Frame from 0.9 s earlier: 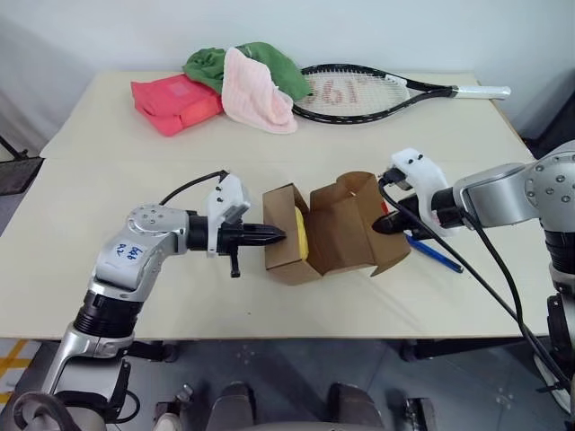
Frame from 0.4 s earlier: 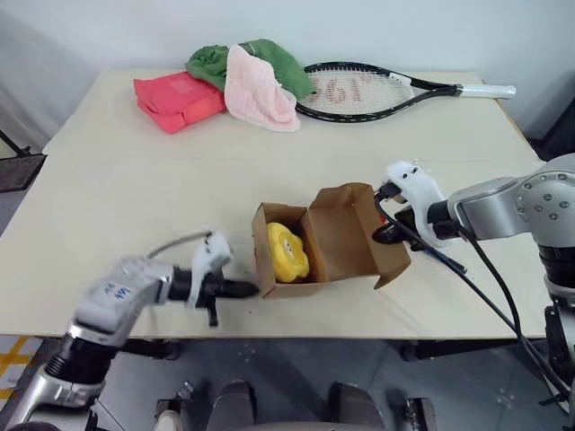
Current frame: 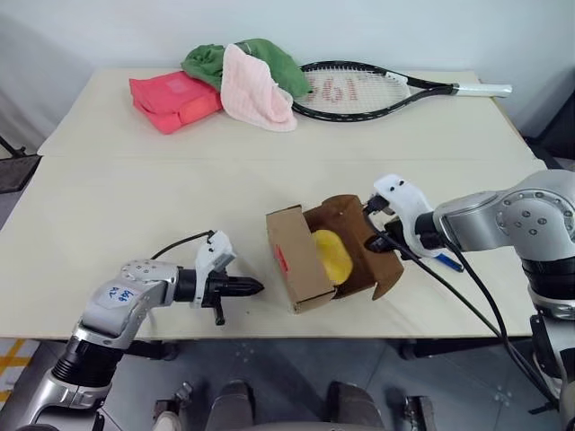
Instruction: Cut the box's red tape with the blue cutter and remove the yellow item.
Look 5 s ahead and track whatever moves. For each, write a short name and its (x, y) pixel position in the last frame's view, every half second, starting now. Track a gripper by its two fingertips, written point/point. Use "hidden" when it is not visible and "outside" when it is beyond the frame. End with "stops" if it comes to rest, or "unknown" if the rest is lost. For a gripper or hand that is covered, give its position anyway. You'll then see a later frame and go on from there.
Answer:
brown cardboard box with red tape: (331, 253) (337, 240) (337, 236) (328, 238) (324, 242) (331, 237) (332, 235) (335, 234) (339, 234) (342, 232) (347, 227)
yellow plush toy: (328, 258) (331, 247) (329, 243) (308, 245) (290, 246) (290, 247) (290, 247) (291, 247) (294, 246) (297, 249) (312, 226)
left gripper: (264, 288)/(264, 286) (295, 236)/(295, 233) (305, 244)/(305, 241) (276, 258)/(276, 255) (269, 271)/(269, 269) (272, 269)/(266, 258) (218, 270)/(205, 246) (184, 272)/(170, 235) (236, 268)/(231, 227) (300, 263)/(302, 230) (311, 232)/(312, 211)
right gripper: (365, 245)/(367, 242) (369, 232)/(372, 228) (372, 227)/(375, 224) (369, 224)/(372, 221) (362, 234)/(365, 229) (357, 239)/(369, 204) (370, 237)/(386, 191) (374, 250)/(388, 195) (367, 278)/(376, 213) (376, 292)/(388, 229) (381, 294)/(399, 235)

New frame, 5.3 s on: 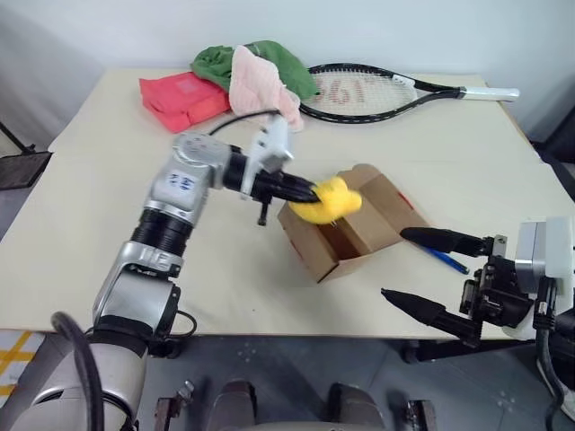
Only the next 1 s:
brown cardboard box with red tape: (349, 224) (357, 218) (360, 216)
yellow plush toy: (323, 201) (224, 207) (159, 233)
left gripper: (321, 200)/(318, 187) (222, 213)/(210, 199) (164, 245)/(145, 229)
right gripper: (380, 290)/(400, 233) (349, 281)/(365, 227) (330, 278)/(343, 225)

